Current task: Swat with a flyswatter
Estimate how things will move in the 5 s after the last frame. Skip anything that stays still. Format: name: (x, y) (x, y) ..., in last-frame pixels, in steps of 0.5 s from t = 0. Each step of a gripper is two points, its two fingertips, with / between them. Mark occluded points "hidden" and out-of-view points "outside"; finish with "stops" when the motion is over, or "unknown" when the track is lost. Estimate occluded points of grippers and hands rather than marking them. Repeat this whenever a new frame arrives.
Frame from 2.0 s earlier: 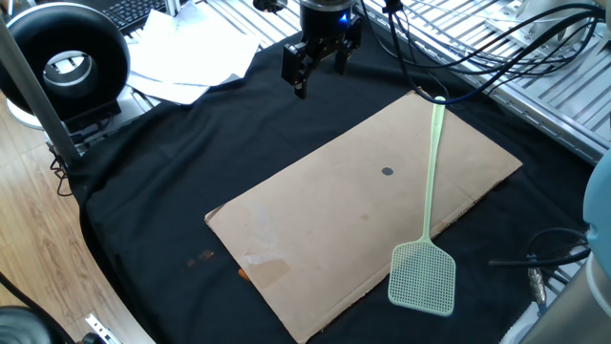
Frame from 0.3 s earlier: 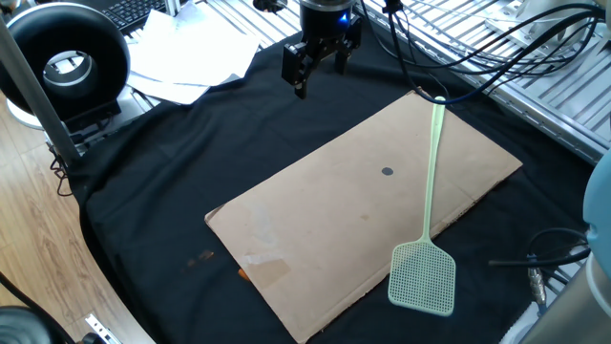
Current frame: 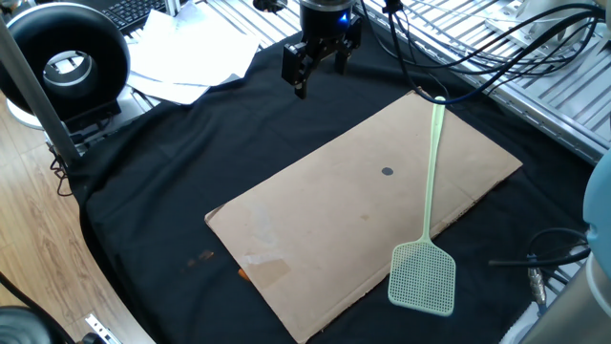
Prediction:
gripper: (303, 96)/(339, 75) (303, 96)/(339, 75) (321, 91)/(322, 91) (326, 94)/(327, 93) (323, 96)/(324, 95) (311, 104)/(312, 103) (303, 118)/(304, 118) (302, 125)/(302, 125) (318, 127)/(319, 127) (336, 132)/(339, 129) (327, 151)/(333, 144)

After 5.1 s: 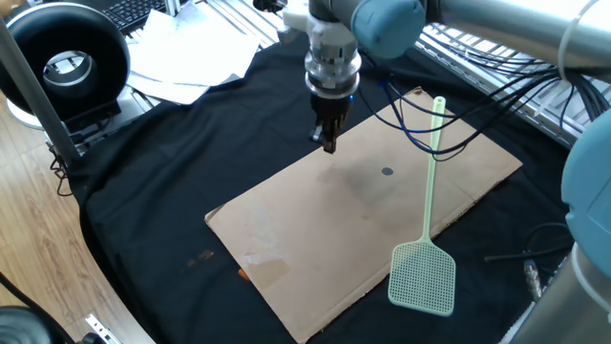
gripper: (329, 152)/(331, 150) (336, 154)/(337, 154) (336, 154)/(337, 153) (334, 150)/(335, 150) (335, 151)/(340, 142) (372, 134)/(377, 125) (407, 130)/(414, 119) (420, 127)/(431, 117) (404, 123)/(419, 115) (407, 120)/(423, 117) (414, 126)/(437, 121)

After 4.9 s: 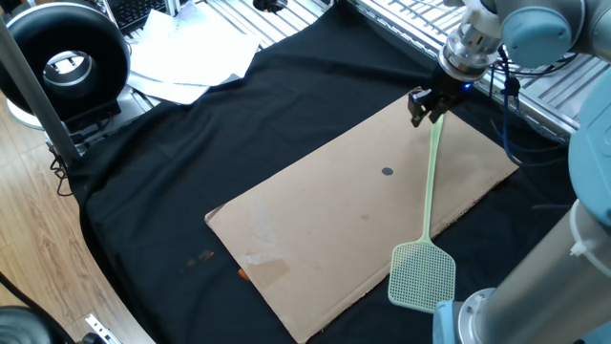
gripper: (412, 123)/(430, 120) (417, 127)/(438, 122) (418, 127)/(437, 125) (416, 124)/(435, 123) (422, 128)/(443, 127) (423, 129)/(449, 127) (419, 128)/(446, 126) (413, 125)/(439, 123) (413, 125)/(440, 123) (419, 122)/(446, 119) (423, 123)/(449, 121)

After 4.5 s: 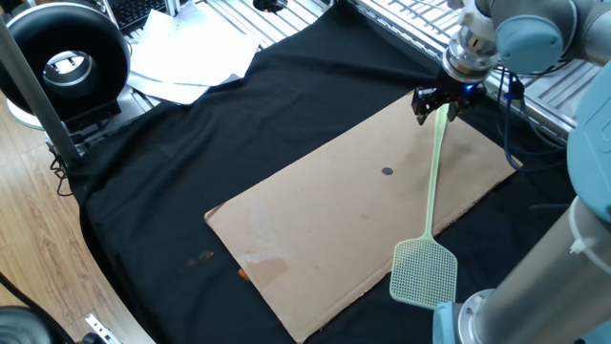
green flyswatter: (430, 214) (430, 214) (431, 214) (432, 214) (432, 214) (443, 208) (499, 180) (514, 166) (510, 164) (504, 158) (487, 149)
brown cardboard sheet with dot: (361, 207) (361, 208) (362, 209) (363, 212) (367, 219) (369, 221) (369, 217) stops
gripper: (419, 122)/(446, 119) (423, 123)/(449, 121) (423, 129)/(449, 127) (421, 129)/(445, 127) (418, 127)/(439, 126) (420, 132)/(436, 121) (427, 135)/(435, 123) (432, 131)/(434, 128) (431, 127)/(431, 126) (426, 120)/(426, 119) (408, 111)/(408, 111)

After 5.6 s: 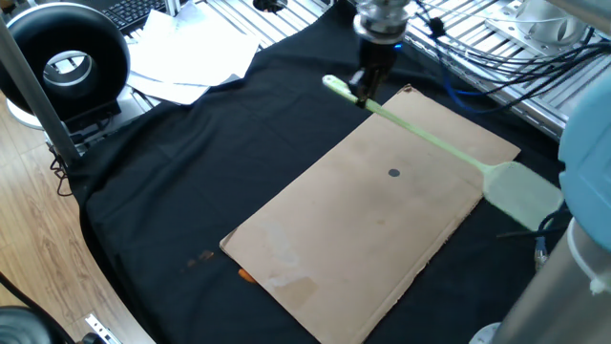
green flyswatter: (451, 151) (434, 158) (429, 162) (432, 163) (427, 159) (435, 162) (427, 162) (422, 162) (418, 163) (413, 163) (400, 161)
gripper: (367, 104)/(368, 104) (346, 108)/(346, 107) (347, 111)/(347, 111) (346, 114)/(346, 114) (342, 111)/(342, 111) (350, 114)/(350, 113) (350, 113)/(350, 112) (349, 114)/(350, 114) (368, 117)/(369, 117) (344, 115)/(344, 115) (319, 115)/(320, 114)

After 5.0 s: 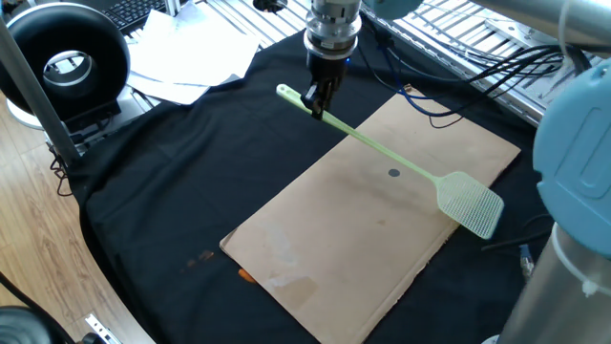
green flyswatter: (400, 161) (398, 163) (392, 161) (370, 152) (358, 146) (346, 147) (333, 144) (322, 139) (315, 138) (310, 138) (306, 139)
gripper: (320, 115)/(320, 115) (321, 115)/(321, 115) (314, 115)/(314, 114) (291, 109)/(291, 109) (280, 108)/(280, 108) (266, 109)/(267, 108) (255, 105)/(255, 105) (243, 101)/(243, 101) (237, 101)/(238, 101) (232, 100)/(232, 100) (231, 102)/(231, 102)

